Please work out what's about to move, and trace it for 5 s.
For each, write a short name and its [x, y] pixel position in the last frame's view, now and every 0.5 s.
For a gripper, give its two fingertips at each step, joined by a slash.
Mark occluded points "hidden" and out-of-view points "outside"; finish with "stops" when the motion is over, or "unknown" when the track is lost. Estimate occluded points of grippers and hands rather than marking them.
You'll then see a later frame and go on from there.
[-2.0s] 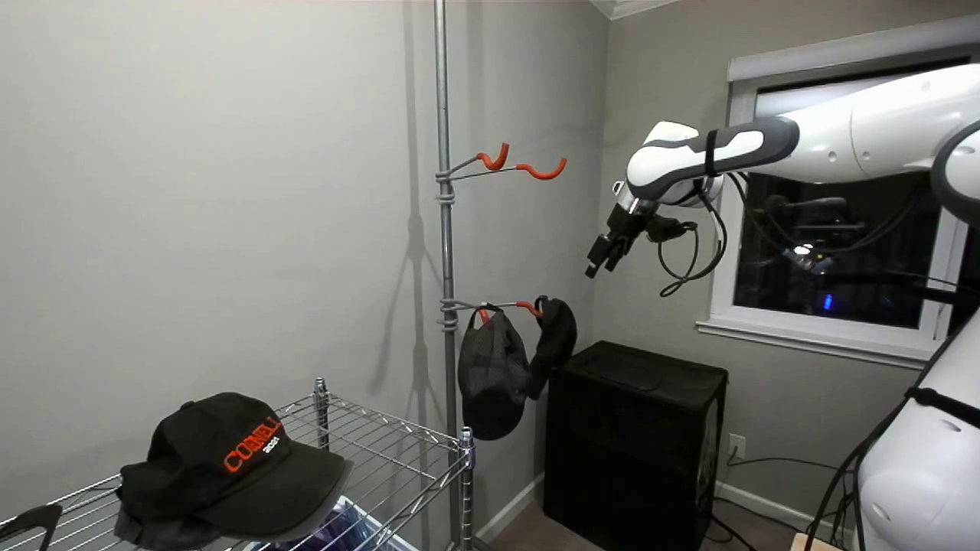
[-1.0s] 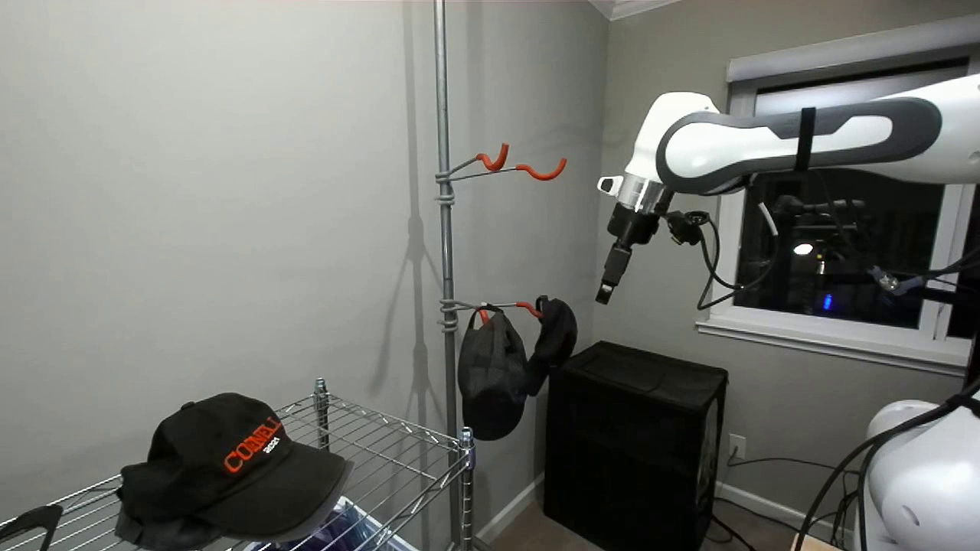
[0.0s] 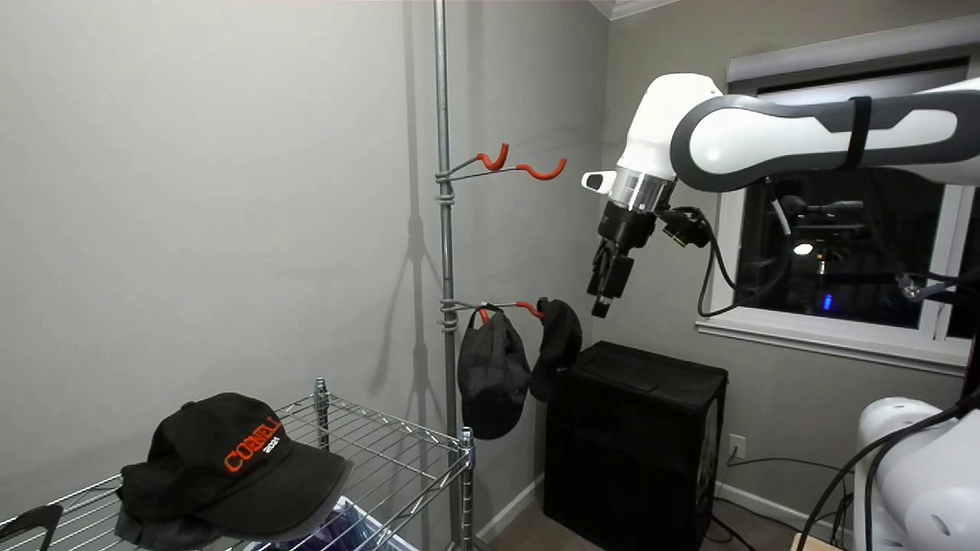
gripper: [593, 295]/[597, 315] [593, 294]/[597, 314] [514, 297]/[522, 325] [387, 297]/[385, 329] [353, 297]/[348, 329] [354, 297]/[349, 329] [318, 346]/[312, 384] [252, 400]/[241, 449] [228, 405]/[209, 460] [226, 423]/[210, 467] [217, 431]/[210, 447]

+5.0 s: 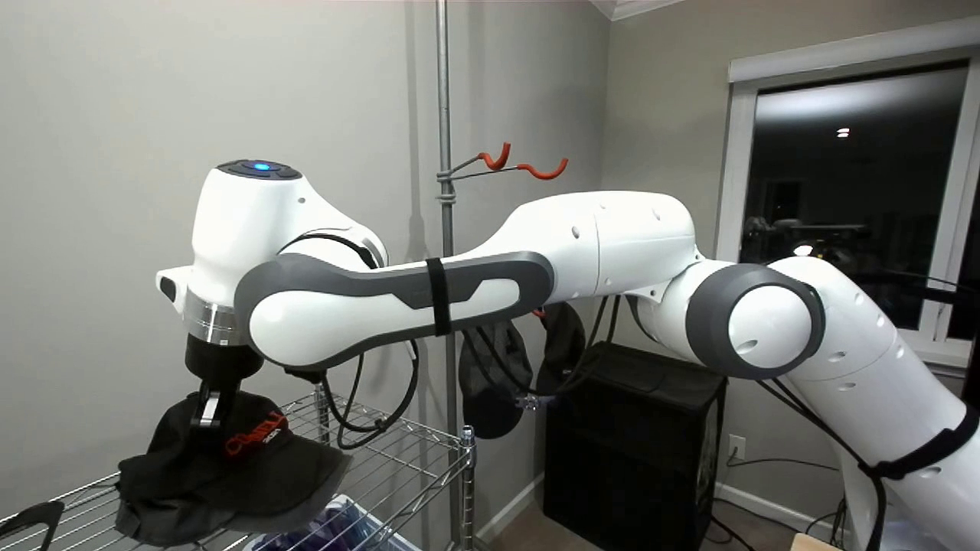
black cap with red lettering: [231, 458] [232, 439] [239, 398] [246, 359] [271, 344] [331, 304] [380, 276] [425, 279] [454, 304] [476, 325] [465, 326]
gripper: [217, 431]/[210, 447] [210, 426]/[210, 427] [230, 346]/[229, 348] [258, 305]/[257, 306] [278, 288]/[278, 289] [340, 247]/[340, 248] [385, 220]/[384, 221] [434, 226]/[434, 226] [480, 260]/[480, 261] [482, 282]/[482, 282] [477, 283]/[477, 284]

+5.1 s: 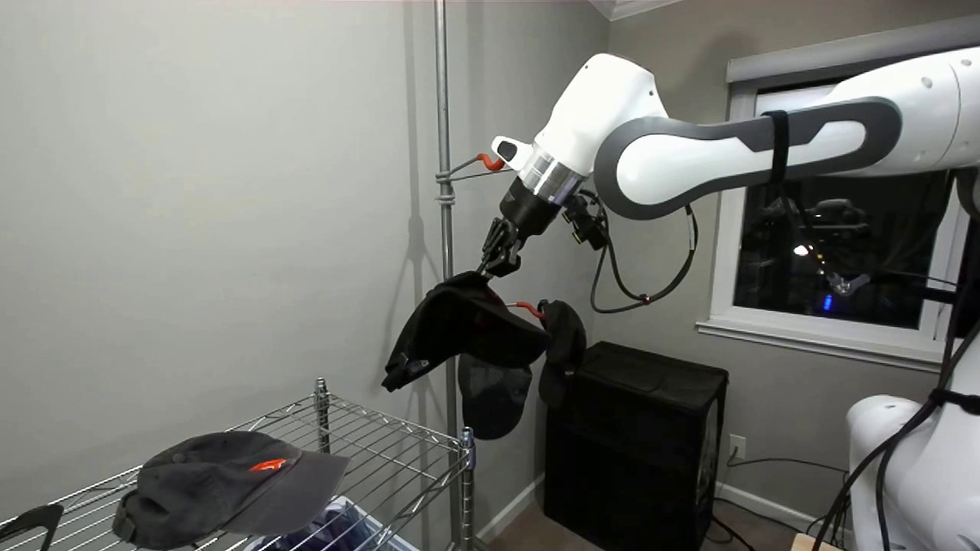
black cap with red lettering: [464, 326] [493, 293] [522, 259] [551, 225] [577, 173] [614, 137] [637, 118] [631, 103] [629, 96] [627, 106] [617, 107]
gripper: [477, 283]/[477, 284] [477, 283]/[477, 283] [525, 204]/[525, 205] [561, 180]/[561, 181] [595, 121]/[595, 121] [632, 95]/[631, 96] [649, 72]/[648, 73] [640, 62]/[639, 63] [640, 50]/[639, 51] [637, 69]/[636, 70] [627, 68]/[626, 69]

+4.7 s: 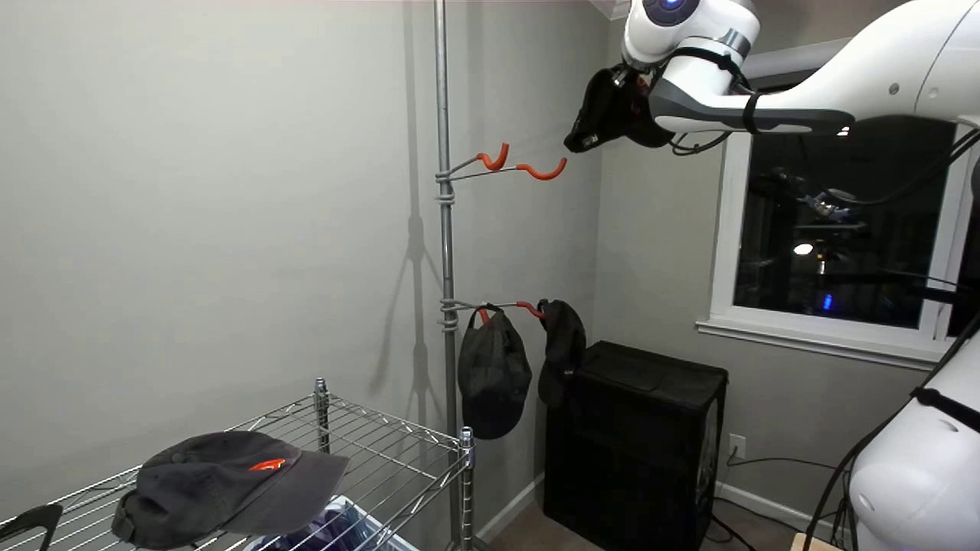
black cap with red lettering: [623, 109] [612, 106] [607, 114] [602, 123] [626, 113] [625, 103] [619, 106] [612, 109] [605, 117] [597, 129] [594, 139]
gripper: [633, 69]/[632, 70] [622, 66]/[621, 67] [608, 81]/[608, 82] [608, 89]/[607, 90] [628, 74]/[627, 75] [632, 60]/[631, 61] [616, 81]/[616, 82] [619, 73]/[618, 73] [616, 77]/[615, 78] [604, 95]/[603, 96] [606, 103]/[605, 104]

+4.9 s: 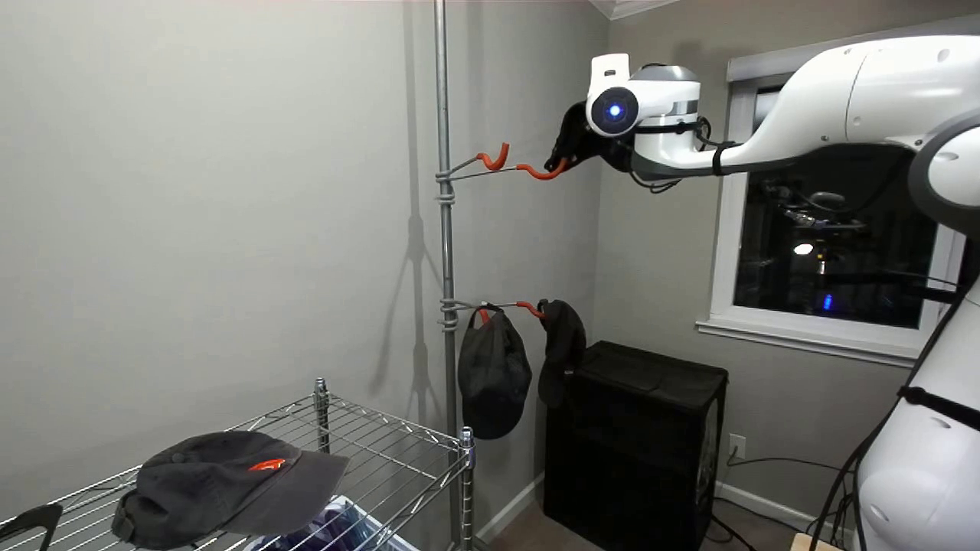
black cap with red lettering: [594, 138] [597, 149] [593, 162] [583, 175] [539, 208] [556, 211] [572, 215] stops
gripper: [605, 103]/[604, 104] [611, 116]/[610, 117] [610, 132]/[609, 133] [607, 142]/[604, 151] [616, 141]/[609, 169] [627, 138]/[617, 175] [626, 146]/[617, 185] [616, 160]/[608, 199] [604, 181]/[599, 222] [586, 214]/[587, 258] [533, 277]/[545, 328]

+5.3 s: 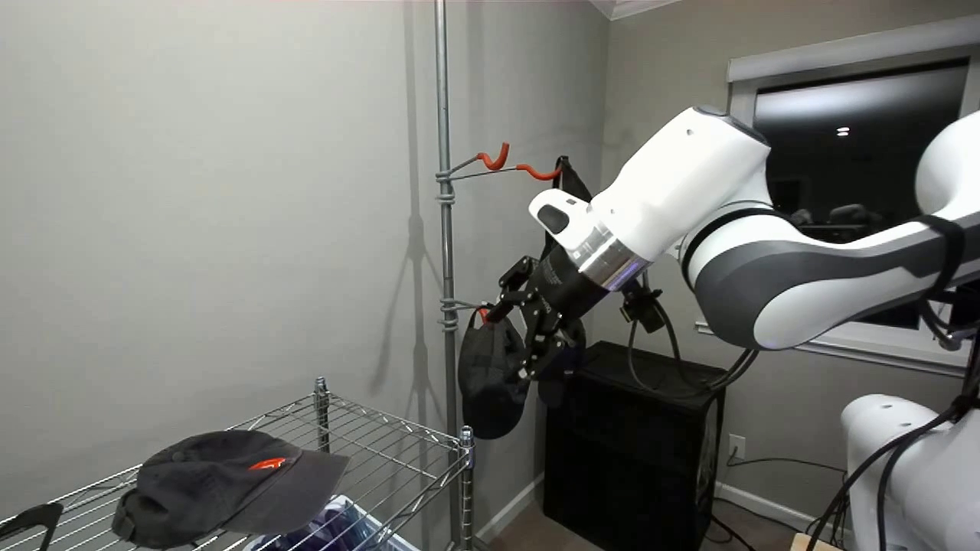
gripper: [492, 322]/[507, 378] [429, 359]/[446, 421] [388, 386]/[402, 449] [362, 409]/[368, 471] [328, 411]/[319, 473] [328, 411]/[319, 473] [353, 432]/[333, 488] [347, 437]/[315, 489] [292, 447]/[253, 505] [238, 460]/[195, 525] [226, 468]/[197, 517]

